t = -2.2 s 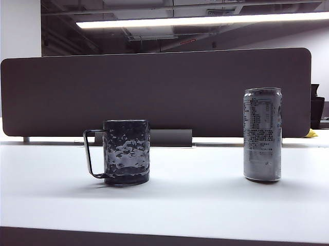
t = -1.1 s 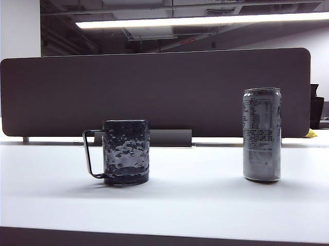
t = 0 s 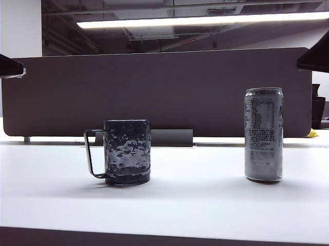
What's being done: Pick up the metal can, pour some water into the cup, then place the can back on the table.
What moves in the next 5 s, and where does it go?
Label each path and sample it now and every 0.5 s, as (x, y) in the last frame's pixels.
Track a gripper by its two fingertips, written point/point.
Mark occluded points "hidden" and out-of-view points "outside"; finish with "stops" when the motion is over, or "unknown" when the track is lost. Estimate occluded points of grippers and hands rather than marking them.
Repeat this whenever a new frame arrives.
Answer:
silver metal can: (263, 135) (263, 135) (263, 135) (262, 135) (260, 135) (259, 135) (247, 130) (221, 120) (184, 107) (169, 102) (165, 98)
robot's left gripper: (24, 70)/(24, 70) (24, 70)/(24, 70) (24, 70)/(24, 70) (24, 70)/(24, 70) (24, 70)/(24, 70) (24, 70)/(24, 70) (24, 70)/(24, 70) (24, 70)/(24, 70) (24, 70)/(24, 70) (23, 70)/(23, 70) (11, 75)/(11, 75)
robot's right gripper: (301, 63)/outside (288, 89)/outside (242, 108)/(286, 113) (226, 114)/(269, 119) (231, 114)/(270, 119) (238, 115)/(264, 118) (236, 115)/(262, 118) (200, 100)/(222, 103) (156, 98)/(176, 93) (137, 98)/(155, 87) (139, 104)/(154, 88)

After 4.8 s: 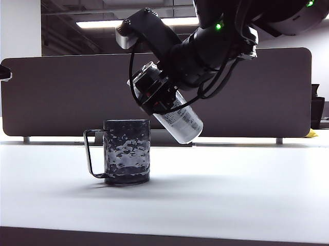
silver metal can: (166, 103) (163, 91) (167, 98) (170, 97) (171, 96) (171, 96) (171, 96) (169, 95) (170, 96) (172, 102) (190, 110)
robot's right gripper: (138, 104)/(154, 88) (137, 96)/(149, 78) (142, 110)/(148, 88) (146, 111)/(150, 88) (148, 111)/(152, 88) (148, 111)/(152, 88) (148, 111)/(152, 88) (143, 108)/(148, 85) (141, 104)/(154, 85) (147, 101)/(164, 88) (157, 111)/(176, 103)

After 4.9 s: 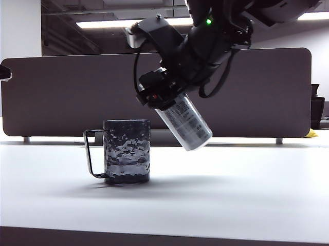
silver metal can: (176, 109) (223, 114) (250, 127) (252, 135) stops
robot's left gripper: (11, 75)/(11, 75) (11, 75)/(11, 75) (11, 75)/(11, 75) (11, 75)/(11, 75) (11, 75)/(11, 75) (11, 75)/(11, 75) (3, 77)/(3, 77) outside stops
robot's right gripper: (149, 106)/(167, 96) (200, 103)/(221, 101) (238, 97)/(260, 102) (233, 113)/(254, 118) (230, 114)/(252, 118) (230, 115)/(252, 116) (220, 113)/(258, 114) outside outside outside outside

